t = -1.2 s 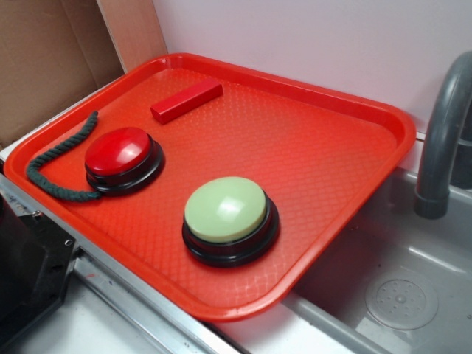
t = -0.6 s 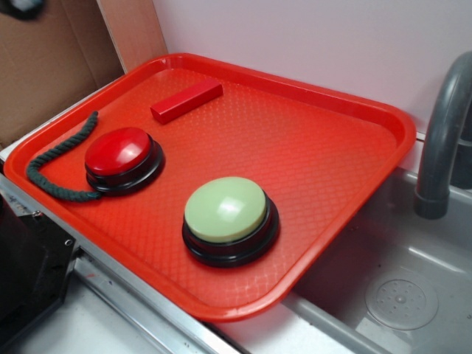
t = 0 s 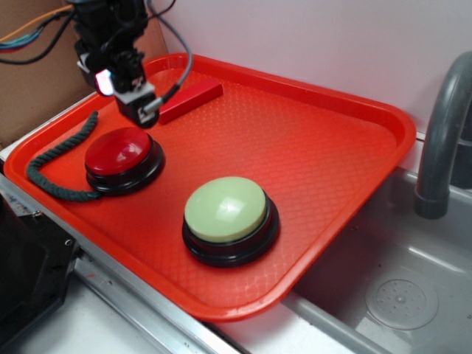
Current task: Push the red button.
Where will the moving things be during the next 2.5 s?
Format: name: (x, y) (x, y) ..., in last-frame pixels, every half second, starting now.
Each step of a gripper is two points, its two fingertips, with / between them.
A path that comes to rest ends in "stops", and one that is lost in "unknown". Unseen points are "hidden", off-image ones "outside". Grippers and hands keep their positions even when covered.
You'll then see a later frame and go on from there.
robot's right gripper: (113, 98)/(145, 122) (102, 124)/(132, 147) (109, 133)/(138, 156) (91, 113)/(122, 135) (73, 90)/(104, 112) (63, 75)/(97, 95)

